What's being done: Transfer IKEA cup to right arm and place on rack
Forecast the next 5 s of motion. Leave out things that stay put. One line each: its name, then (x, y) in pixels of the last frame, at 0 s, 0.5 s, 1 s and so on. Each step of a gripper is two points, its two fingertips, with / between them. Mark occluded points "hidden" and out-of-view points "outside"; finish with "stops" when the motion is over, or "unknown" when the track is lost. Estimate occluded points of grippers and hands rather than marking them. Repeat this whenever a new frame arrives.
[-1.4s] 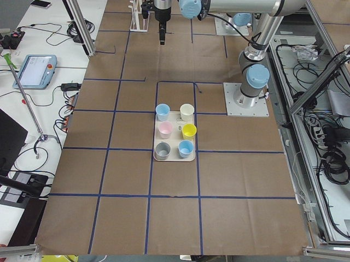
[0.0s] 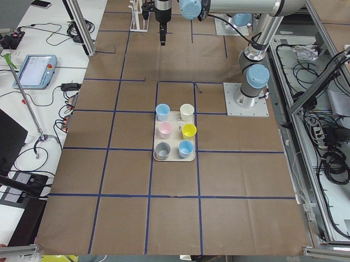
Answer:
robot's left gripper: (163, 46)/(164, 34) (163, 47)/(164, 36) (162, 59)/(163, 47) (161, 81)/(163, 67) (161, 95)/(163, 82) (163, 104)/(164, 91) (165, 107)/(166, 94) (166, 111)/(166, 98) (167, 114)/(167, 101) (166, 113)/(166, 103) (165, 108)/(165, 107)

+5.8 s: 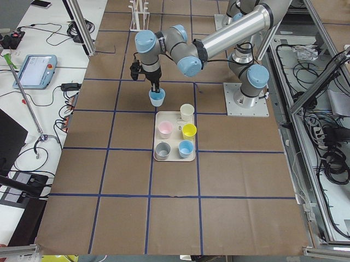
light blue cup: (157, 97) (142, 87) (127, 77) (127, 65) (135, 51) (143, 37) (147, 33) (150, 31) stops
robot's left gripper: (157, 92)/(158, 91) (142, 83)/(142, 83) (126, 73)/(126, 73) (130, 50)/(130, 49) (142, 35)/(142, 35) (148, 33)/(149, 33) (154, 30)/(155, 30) (156, 28)/(156, 28) stops
robot's right gripper: (172, 0)/outside outside outside outside/(160, 0) (160, 5)/(165, 10) (156, 2)/(162, 10) outside/(158, 10) (152, 5)/(158, 16) (153, 5)/(159, 17) (153, 11)/(159, 23) (153, 20)/(159, 31)

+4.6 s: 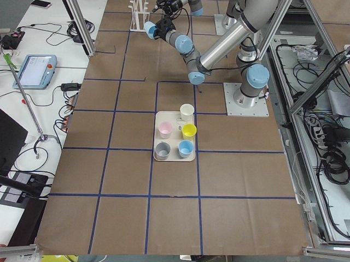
light blue cup: (150, 31) (150, 31) (150, 31) (150, 31) (150, 31) (150, 31) (150, 31) (150, 30) (147, 22) (142, 13) hidden
robot's left gripper: (156, 27)/(157, 27) (156, 27)/(157, 27) (156, 28)/(157, 27) (156, 28)/(157, 27) (156, 28)/(157, 27) (156, 28)/(156, 27) (154, 28)/(157, 26) (150, 32)/(161, 23) (150, 41)/(161, 31) (144, 45)/(153, 32) (134, 49)/(139, 34)
robot's right gripper: (153, 13)/(159, 25) (153, 21)/(159, 32) (150, 20)/(156, 32) (148, 23)/(154, 35) (146, 25)/(152, 36) (146, 27)/(151, 37) (145, 27)/(150, 36) (145, 27)/(150, 35) (142, 24)/(146, 31) (138, 15)/(140, 18) outside

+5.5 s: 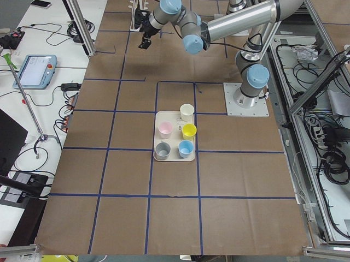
light blue cup: hidden hidden hidden (130, 1) (130, 2) (129, 3) (128, 3) (129, 6) (131, 12) stops
robot's left gripper: (140, 47)/(141, 32) (155, 45)/(153, 32) (162, 48)/(161, 38) (162, 47)/(161, 37) (162, 48)/(162, 37) (163, 53)/(162, 42) (170, 70)/(169, 58) (182, 81)/(181, 68) (189, 93)/(189, 80) (187, 100)/(186, 87) (186, 107)/(186, 94)
robot's right gripper: outside outside outside (126, 1)/outside (127, 3)/outside (125, 1)/outside (124, 2)/outside (124, 4)/outside (125, 6)/outside (124, 5)/outside outside

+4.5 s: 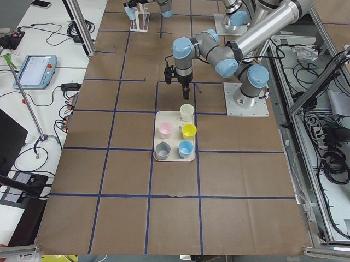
cream cup: (187, 112) (187, 112) (187, 112) (187, 112) (183, 109) (176, 103) (168, 96) (153, 87) (134, 76) (118, 65) (128, 51)
robot's left gripper: (187, 99)/(187, 86) (186, 107)/(186, 94) (188, 111)/(188, 98) (189, 112)/(189, 100) (190, 109)/(189, 105) (186, 106)/(186, 106) (173, 93)/(173, 93) (148, 79)/(149, 78) (128, 73)/(128, 72) (124, 61)/(124, 61) (135, 48)/(135, 47)
robot's right gripper: (124, 5)/outside outside outside (133, 0)/outside (142, 1)/(138, 2) outside/(141, 7) outside/(143, 7) outside/(144, 6) outside/(145, 7) outside/(146, 10) (144, 2)/(148, 15)

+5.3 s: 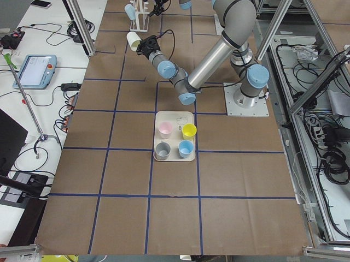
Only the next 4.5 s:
cream cup: (135, 41) (137, 39) (139, 37) stops
robot's left gripper: (141, 40)/(141, 40) (144, 33)/(144, 33) stops
robot's right gripper: (144, 3)/(149, 16) (143, 3)/(148, 17) (143, 12)/(149, 24) (144, 19)/(149, 31) (144, 20)/(149, 32) (144, 25)/(149, 37) (140, 23)/(145, 35) (135, 26)/(141, 39) (133, 27)/(138, 40) (132, 28)/(138, 41)

